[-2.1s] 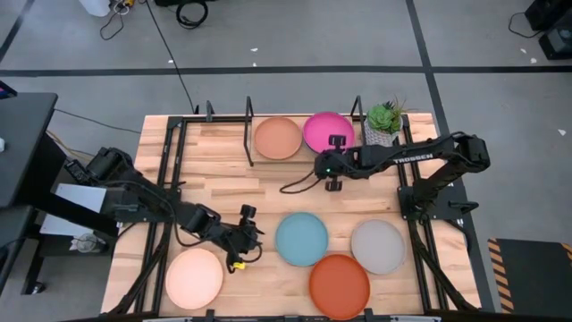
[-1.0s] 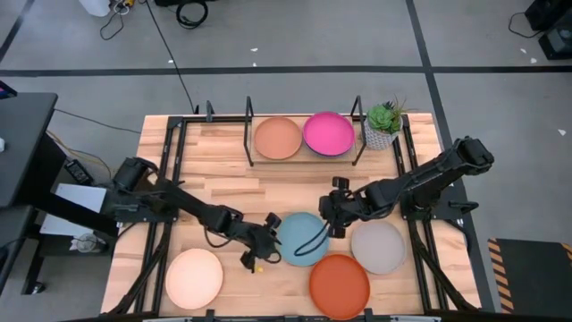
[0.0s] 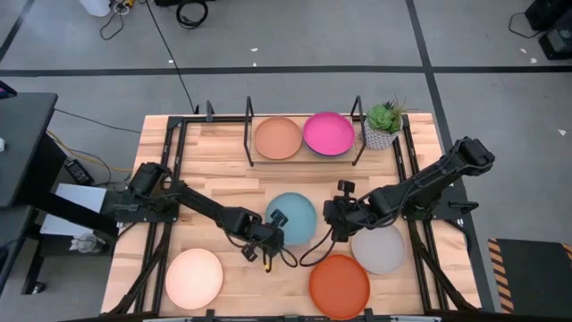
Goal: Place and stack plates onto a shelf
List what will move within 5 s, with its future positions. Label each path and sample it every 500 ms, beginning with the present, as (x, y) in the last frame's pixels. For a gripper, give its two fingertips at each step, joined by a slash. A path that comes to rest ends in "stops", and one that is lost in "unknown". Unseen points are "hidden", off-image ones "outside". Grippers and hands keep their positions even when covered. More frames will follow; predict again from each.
blue plate: (290, 218) (289, 172) (282, 140) (275, 136) stops
pale peach plate: (194, 278) (194, 278) (194, 278) (194, 278) (194, 278) (194, 278) (194, 278) (194, 278) (193, 278) (209, 258) (237, 226)
robot's left gripper: (276, 238)/(276, 239) (280, 196)/(280, 197) (285, 156)/(285, 157) (280, 156)/(280, 157) (280, 154)/(281, 158) (274, 194)/(272, 204) (241, 249)/(242, 259) (222, 269)/(229, 277) (215, 273)/(223, 279) (223, 275)/(224, 276) (233, 251)/(233, 251)
robot's right gripper: (326, 212)/(327, 207) (327, 209)/(328, 204) (327, 208)/(328, 203) (326, 209)/(327, 204) (326, 209)/(327, 204) (326, 208)/(327, 203) (320, 195)/(320, 190) (305, 170)/(306, 165) (298, 165)/(299, 160) (297, 167)/(298, 162) (300, 189)/(300, 184)

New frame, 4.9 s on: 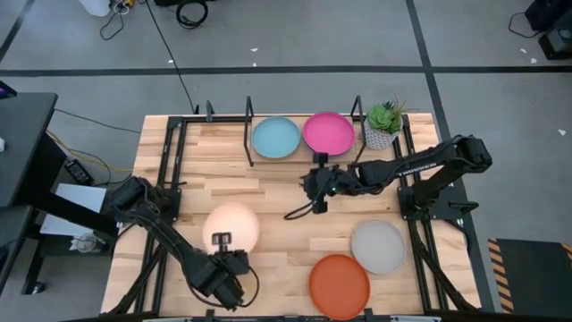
pale peach plate: (231, 231) (261, 205) (280, 179) (285, 150) (282, 137) (278, 136) stops
grey plate: (378, 247) (378, 247) (378, 247) (378, 247) (378, 247) (378, 247) (378, 247) (378, 247) (378, 247) (370, 241) (349, 224)
robot's left gripper: (231, 259)/(231, 260) (249, 227)/(249, 228) (271, 205)/(271, 206) (276, 175)/(276, 175) (272, 154)/(272, 155) (275, 152)/(275, 159) (274, 210)/(271, 216) (268, 217)/(265, 222) (268, 224)/(265, 229) (263, 227)/(260, 232) (266, 216)/(264, 221)
robot's right gripper: (300, 184)/(300, 178) (308, 203)/(308, 198) (315, 214)/(316, 208) (317, 217)/(318, 212) (316, 218)/(317, 212) (316, 218)/(317, 212) (322, 230)/(322, 224) (348, 239)/(348, 234) (364, 227)/(364, 221) (366, 221)/(366, 216) (357, 196)/(357, 195)

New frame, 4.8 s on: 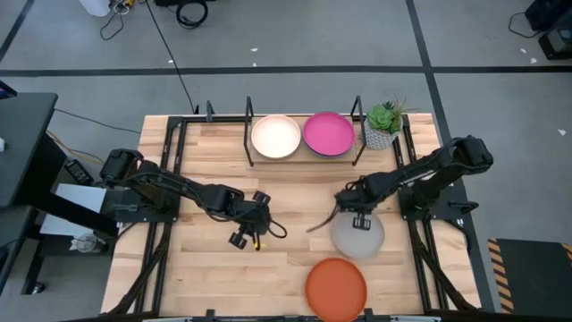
grey plate: (357, 233) (335, 211) (321, 217) (313, 224) (313, 230) (312, 221) (309, 202) (290, 144) (283, 138) (279, 136) (278, 137)
robot's left gripper: (264, 223)/(262, 228) (275, 217)/(272, 222) (287, 222)/(279, 231) (296, 219)/(288, 225) (295, 223)/(291, 226) (293, 229)/(291, 230) (289, 205)/(288, 206) (277, 159)/(276, 161) (272, 151)/(272, 154) (271, 151)/(271, 157) (274, 157)/(274, 166)
robot's right gripper: (360, 207)/(360, 207) (344, 190)/(345, 190) (328, 195)/(328, 194) (318, 198)/(318, 198) (314, 208)/(314, 207) (314, 207)/(314, 205) (323, 184)/(323, 180) (326, 189)/(326, 184) (326, 192)/(327, 187) stops

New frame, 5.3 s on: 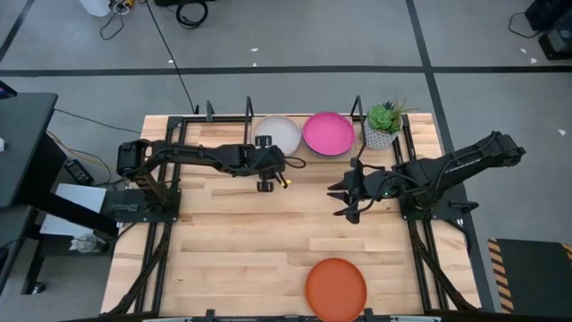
red-orange plate: (336, 291) (336, 291) (336, 291) (336, 291) (336, 291) (336, 291) (336, 290) (338, 288) (339, 277) (335, 256) (330, 241)
robot's left gripper: (275, 158)/(275, 166) (280, 161)/(280, 170) (285, 191)/(282, 200) (275, 212)/(271, 220) (272, 214)/(268, 222) (270, 215)/(266, 224) (269, 220)/(265, 228) (270, 223)/(266, 232) (275, 218)/(271, 226) (290, 230)/(285, 236) (304, 234)/(298, 236)
robot's right gripper: (327, 194)/(328, 190) (328, 199)/(328, 195) (321, 225)/(321, 221) (333, 259)/(333, 255) (339, 262)/(338, 258) (340, 261)/(340, 256) (346, 264)/(346, 260) (347, 262)/(347, 261) (342, 243)/(342, 243) (337, 214)/(338, 214) (335, 214)/(335, 214)

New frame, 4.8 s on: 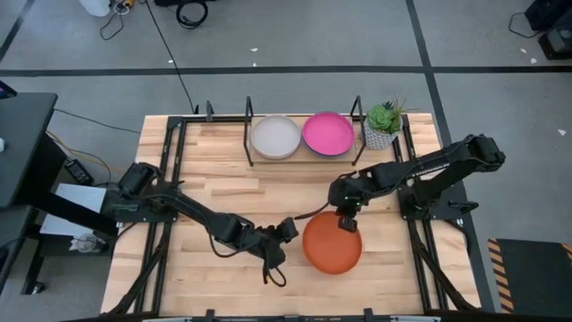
red-orange plate: (333, 242) (328, 242) (324, 241) (323, 234) (324, 226) (323, 184) (325, 158) (326, 145) (327, 137) stops
robot's left gripper: (299, 232)/(293, 236) (307, 235)/(301, 237) (308, 233)/(302, 235) (305, 236)/(303, 236) (303, 226)/(302, 227) (304, 187)/(303, 188) (307, 159)/(306, 160) (308, 153)/(307, 154) (304, 144)/(303, 145) (309, 141)/(308, 143) (310, 140)/(307, 145)
robot's right gripper: (337, 215)/(337, 215) (332, 214)/(332, 213) (327, 213)/(327, 213) (322, 213)/(322, 211) (332, 190)/(332, 185) (338, 205)/(339, 201) (338, 228)/(337, 223) (338, 221)/(338, 216) stops

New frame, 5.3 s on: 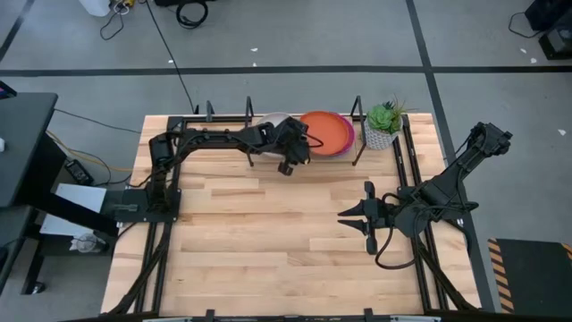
robot's left gripper: (309, 148)/(306, 156) (319, 143)/(317, 152) (302, 164)/(299, 171) (267, 192)/(266, 195) (257, 185)/(256, 187) (245, 179)/(245, 181) (232, 174)/(232, 174) (226, 175)/(226, 175) stops
robot's right gripper: (338, 221)/(338, 216) (338, 221)/(338, 215) (341, 216)/(341, 211) (340, 200)/(340, 196) (343, 188)/(343, 188) (347, 186)/(347, 186) stops

